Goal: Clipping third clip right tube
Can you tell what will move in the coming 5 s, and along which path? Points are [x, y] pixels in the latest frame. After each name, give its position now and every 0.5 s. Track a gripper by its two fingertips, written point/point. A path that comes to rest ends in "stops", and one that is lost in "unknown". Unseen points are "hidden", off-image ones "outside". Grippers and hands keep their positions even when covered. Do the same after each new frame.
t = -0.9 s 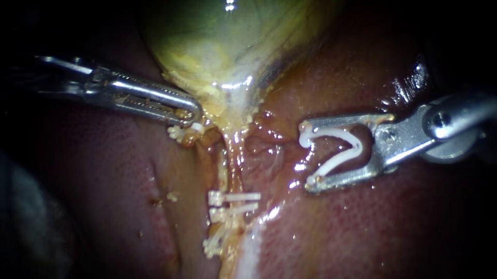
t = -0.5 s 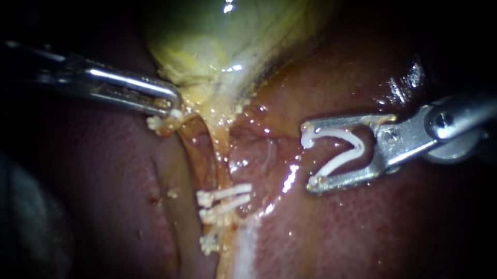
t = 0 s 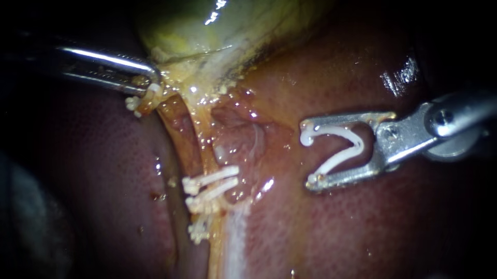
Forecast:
white surgical clip: [333, 150] [309, 140] [275, 139] [245, 138] [224, 138] [209, 143] [194, 145] [189, 127] [192, 115] [191, 110] [184, 113]
thin yellowish tissue tube: [212, 183] [212, 183] [212, 183] [213, 183] [213, 183] [213, 183] [212, 182] [212, 180] [214, 174] [212, 167] [210, 169]
right gripper: [302, 126]/[308, 185] [280, 119]/[279, 174] [248, 121]/[242, 169] [221, 121]/[214, 164] [198, 121]/[193, 160] [182, 129]/[180, 167] [166, 132]/[165, 163] [158, 115]/[159, 146] [162, 106]/[165, 137] [158, 102]/[163, 133] [151, 115]/[153, 128]

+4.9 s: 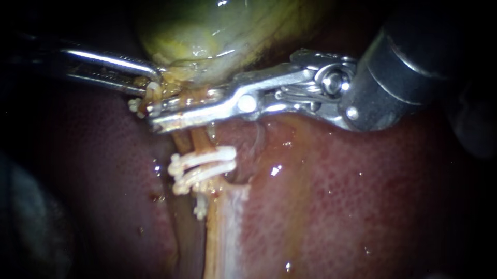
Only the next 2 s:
white surgical clip: [183, 111] [189, 124] [203, 139] [200, 141] [197, 144]
thin yellowish tissue tube: [209, 167] [212, 176] [215, 184] stops
right gripper: [150, 113]/[151, 126] [156, 121]/[158, 136] [170, 134]/[172, 155] [169, 137]/[171, 158] [167, 140]/[170, 160]

